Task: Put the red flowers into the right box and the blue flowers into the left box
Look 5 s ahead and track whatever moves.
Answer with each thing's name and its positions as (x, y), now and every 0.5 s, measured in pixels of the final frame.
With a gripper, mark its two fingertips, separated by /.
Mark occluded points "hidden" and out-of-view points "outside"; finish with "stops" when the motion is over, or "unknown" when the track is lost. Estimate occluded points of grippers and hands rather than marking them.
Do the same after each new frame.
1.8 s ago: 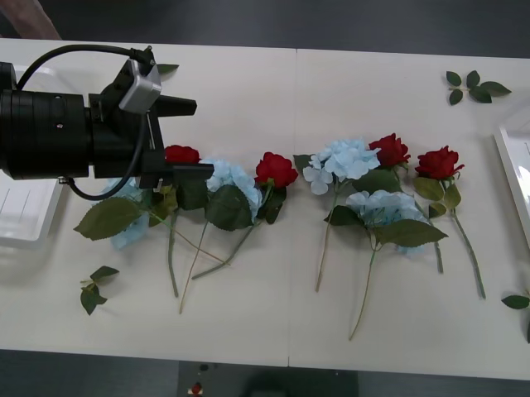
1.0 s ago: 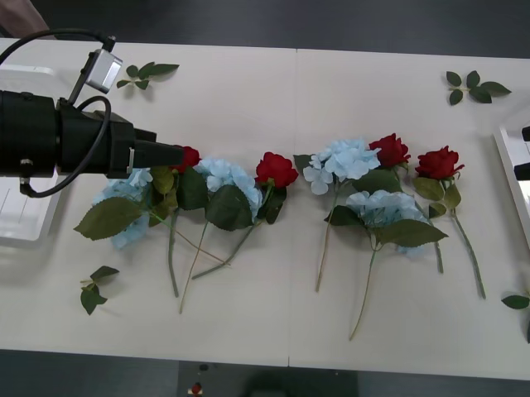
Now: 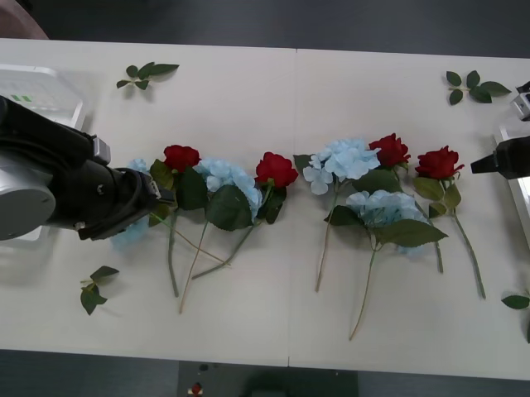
blue hydrangea: (141, 213) (141, 213) (137, 215) (134, 217) (126, 208) (100, 157) (42, 114) (6, 100) (6, 116) (9, 142) (10, 147)
red rose: (446, 207) (446, 207) (447, 209) (448, 210) (448, 210) (448, 204) (494, 152) hidden hidden hidden hidden
robot's left gripper: (168, 199)/(125, 225) (173, 203)/(132, 228) (173, 213)/(132, 236) (177, 222)/(136, 242) (158, 228)/(153, 230) (108, 186)/(108, 186) (11, 104)/(10, 104) outside outside (3, 120)/outside (68, 105)/(19, 109)
robot's right gripper: (476, 168)/(517, 162) (452, 180)/(493, 172) (440, 186)/(480, 183) (441, 202)/(481, 198) (446, 200)/(476, 197) (451, 199)/(451, 199) (492, 149)/(492, 149) outside outside outside outside

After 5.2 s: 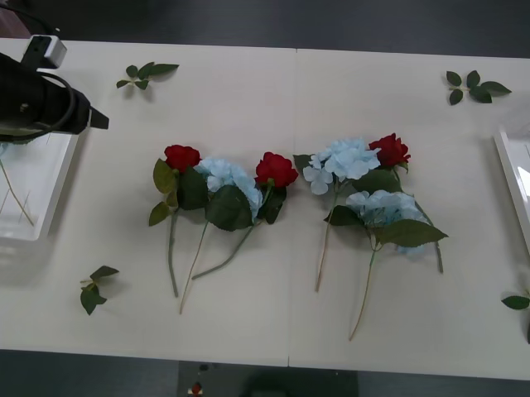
red rose: (403, 189) (403, 189) (403, 189) (403, 189) (403, 189) (405, 188) (413, 182) (461, 141) (520, 93) hidden hidden
red rose: (174, 208) (174, 208) (174, 208) (174, 208) (174, 208) (174, 208) (175, 208) (174, 206) (173, 178) (176, 112) (257, 83)
robot's left gripper: (101, 122)/(53, 118) (160, 156)/(116, 147) (178, 182)/(136, 167) (184, 188)/(143, 173) (179, 191)/(138, 177) (186, 203)/(147, 188) (191, 193)/(152, 181) (184, 185)/(176, 183) (163, 166)/(163, 166) (170, 93)/(170, 93) (264, 51)/(263, 51)
robot's right gripper: outside (453, 169)/(492, 153) (411, 187)/(446, 166) (393, 195)/(426, 172) (399, 198)/(433, 178) (394, 190)/(421, 174) (406, 183)/(406, 183) (452, 148)/(452, 148) outside outside outside

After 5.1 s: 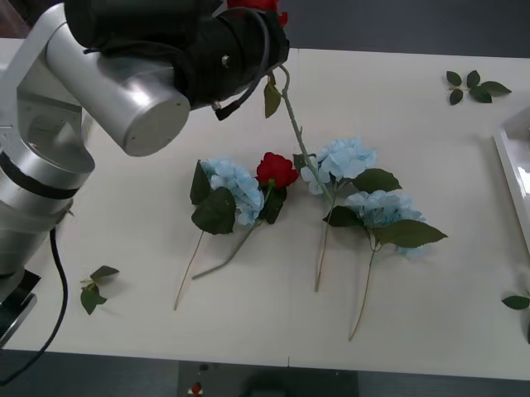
red rose: (277, 79) (337, 75) (338, 68) (337, 66) (337, 66) (337, 66) (339, 65) (358, 60) (453, 34) (524, 7) hidden
robot's left gripper: (276, 47)/(276, 47) (340, 31)/(339, 32) (335, 22)/(334, 22) (335, 22)/(334, 22) (335, 22)/(334, 22) (335, 22)/(334, 22) (344, 14)/(325, 29) outside/(309, 41) outside/(269, 36) (207, 113)/(161, 125) (166, 179)/(118, 169)
robot's right gripper: outside outside outside/(527, 101) (434, 94)/(428, 103) (371, 109)/(370, 119) (353, 116)/(352, 121) (354, 115)/(354, 116) (362, 113)/(362, 113) (481, 71)/(481, 72) outside outside

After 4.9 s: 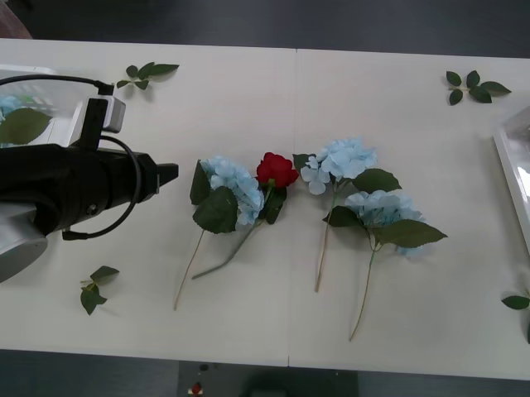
blue hydrangea: (219, 221) (219, 221) (219, 221) (219, 221) (219, 221) (218, 219) (177, 192) (80, 129) (3, 79) hidden hidden
robot's left gripper: (173, 169)/(125, 162) (167, 232)/(124, 213) (202, 227)/(163, 207) (223, 229)/(185, 210) (227, 241)/(190, 222) (209, 235)/(193, 228) (203, 221)/(203, 221) (134, 149)/(134, 149) outside outside outside
robot's right gripper: outside outside outside (490, 155)/outside (409, 199)/(455, 205) (374, 248)/(425, 257) (357, 256)/(405, 263) (349, 269)/(396, 273) (352, 264)/(397, 270) (353, 270)/(389, 275) (371, 273)/(372, 273)

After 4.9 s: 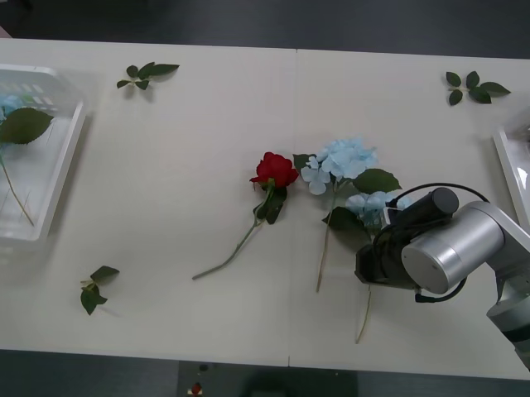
blue hydrangea: (383, 251) (383, 236) (378, 184) (372, 133) (369, 81) (324, 64) (311, 56) (315, 54) hidden hidden hidden
robot's left gripper: outside outside (81, 127)/(36, 136) (178, 111)/(145, 127) (292, 151)/(253, 157) (361, 155)/(317, 162) (333, 157)/(329, 157) (317, 152)/(316, 152) (199, 109)/(199, 109) (15, 111)/(15, 111) outside
robot's right gripper: (369, 273)/(374, 273) (371, 256)/(372, 256) (387, 214)/(387, 214) (367, 172)/(367, 172) (356, 116)/(356, 116) (310, 68)/(309, 68) (303, 64)/(303, 64) (302, 64)/(302, 64) (308, 52)/(298, 74) (309, 50)/(298, 77) (326, 100)/(339, 111)

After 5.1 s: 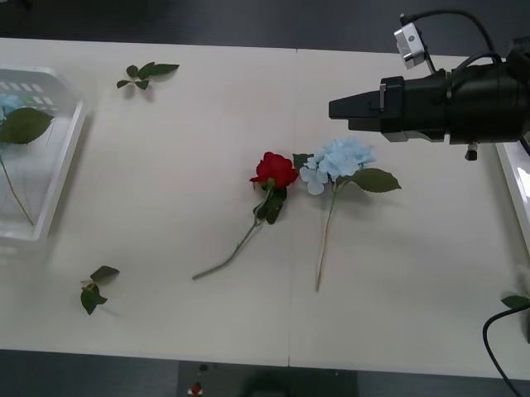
red rose: (257, 207) (257, 207) (257, 207) (257, 207) (257, 207) (257, 207) (257, 207) (256, 206) (255, 201) (257, 192) (310, 93)
robot's left gripper: outside outside outside (65, 136)/(27, 152) (196, 172)/(152, 164) (261, 195)/(218, 185) (271, 209)/(232, 194) (268, 209)/(242, 201) (255, 205)/(255, 205) (260, 190)/(259, 190) (313, 83)/(312, 83)
robot's right gripper: (330, 109)/(347, 121) (352, 152)/(390, 163) (343, 200)/(389, 199) (337, 210)/(381, 207) (320, 217)/(362, 213) (331, 218)/(355, 216) (342, 215)/(342, 215) (328, 209)/(342, 208) (327, 198)/(370, 195) (343, 174)/(384, 174) (353, 159)/(387, 156)

